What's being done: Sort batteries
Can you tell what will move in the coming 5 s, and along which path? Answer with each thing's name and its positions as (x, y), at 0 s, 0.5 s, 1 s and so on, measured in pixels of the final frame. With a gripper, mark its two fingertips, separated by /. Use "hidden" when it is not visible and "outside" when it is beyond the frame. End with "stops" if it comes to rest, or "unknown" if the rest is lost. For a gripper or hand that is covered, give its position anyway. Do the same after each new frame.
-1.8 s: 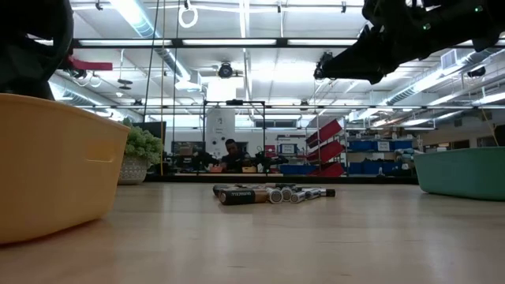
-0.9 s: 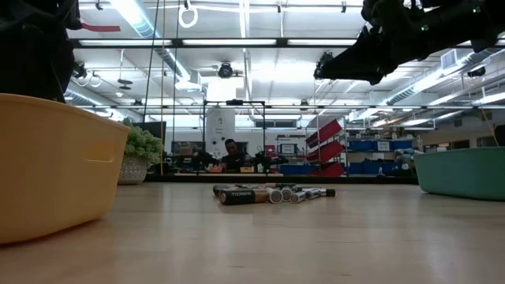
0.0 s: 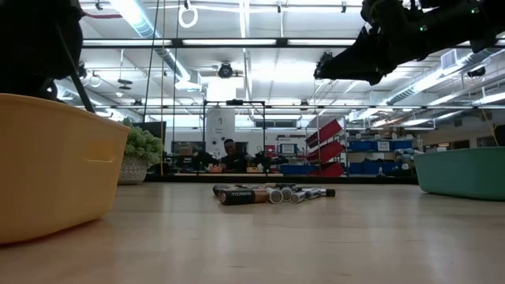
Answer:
robot's left gripper: outside outside outside outside (0, 169)/(0, 169) (44, 99)/(44, 99) outside outside outside outside (8, 102)/outside

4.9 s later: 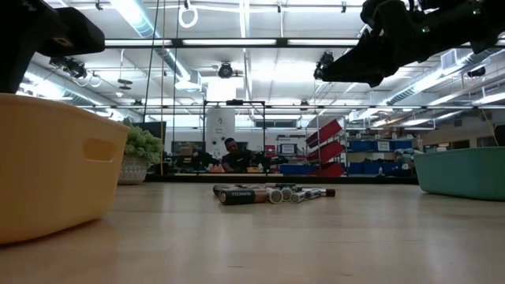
robot's left gripper: outside (168, 76)/(160, 79) (223, 122)/(216, 122) (226, 155)/(220, 157) (221, 170)/(213, 173) (230, 167)/(220, 172) (230, 177)/(219, 182) (225, 192)/(213, 197) (226, 193)/(213, 198) (223, 194)/(221, 195) (221, 179)/(220, 179)
robot's right gripper: (322, 72)/(322, 76) (318, 53)/(318, 58) (323, 45)/(322, 51) (325, 43)/(324, 49) (326, 46)/(325, 52) (326, 46)/(325, 52) (327, 48)/(326, 54) (327, 51)/(326, 58) stops

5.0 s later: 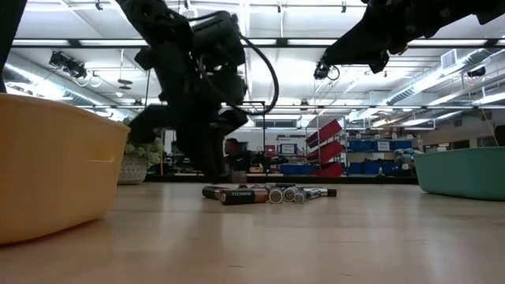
black and copper Duracell battery: (216, 193) (204, 194) (178, 197) (141, 202) (121, 205) stops
black and copper Duracell battery: (282, 186) (284, 186) (288, 186) (296, 185) (304, 185) (318, 185) (330, 184) (342, 183) (353, 183) (363, 183) (372, 182)
black and copper Duracell battery: (267, 188) (271, 187) (278, 186) (289, 185) (300, 184) (309, 183) (315, 183) (320, 183) (323, 182) stops
thin silver and black battery: (320, 192) (338, 192) (349, 192) stops
thin silver battery: (313, 194) (324, 195) (343, 195) (377, 196) (414, 197) (448, 200) hidden hidden hidden hidden hidden
robot's left gripper: (221, 179)/(220, 179) (206, 139)/(206, 139) (182, 120)/(182, 120) (176, 124)/(176, 124) (177, 124)/(177, 124) (188, 118)/(188, 118) (232, 106)/(232, 106) (250, 149)/(250, 149) (246, 158)/(246, 159) (245, 173)/(247, 176) (245, 187)/(247, 191)
robot's right gripper: (327, 55)/(326, 61) (328, 58)/(327, 63) (329, 59)/(328, 65) (329, 59)/(328, 65) (329, 59)/(328, 65) (330, 61)/(329, 67) (334, 65)/(333, 71) (343, 74)/(341, 79) (351, 87)/(349, 91) (354, 83)/(352, 88) (355, 79)/(353, 85)

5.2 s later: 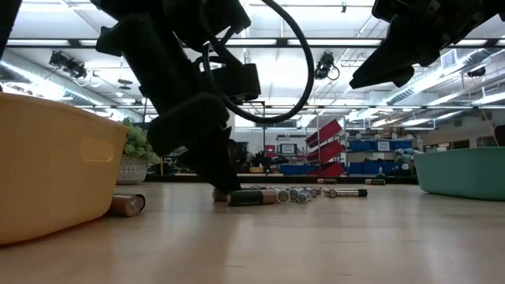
black and copper Duracell battery: (234, 195) (232, 194) (232, 194) (231, 193) (239, 193) (244, 193) (245, 192) (245, 189) (248, 170) (254, 144) hidden
robot's left gripper: (237, 193)/(238, 199) (224, 200)/(223, 203) (224, 200)/(224, 201) (224, 187)/(224, 188) (230, 184)/(230, 184) (233, 186)/(230, 190) (236, 198)/(233, 202) (231, 208)/(231, 209) (239, 179)/(238, 179) (248, 119)/(247, 118) outside

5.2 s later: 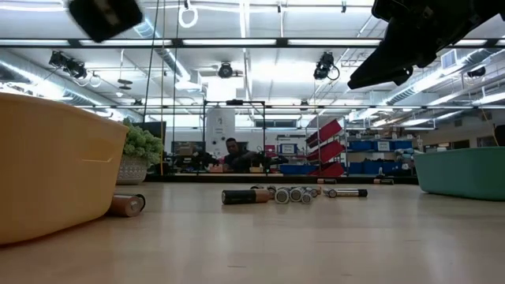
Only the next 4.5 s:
robot's left gripper: outside outside outside outside outside (148, 101)/(140, 94) (199, 109)/(196, 109) (204, 47)/(205, 49) (175, 61)/(176, 63) (176, 64)/(177, 65)
robot's right gripper: (352, 81)/(351, 85) (353, 81)/(351, 85) (353, 81)/(351, 85) (353, 81)/(351, 85) (346, 68)/(344, 72) (339, 53)/(336, 57) (332, 57)/(329, 61) (270, 78)/(268, 81) (256, 113)/(253, 114) (236, 141)/(233, 139)

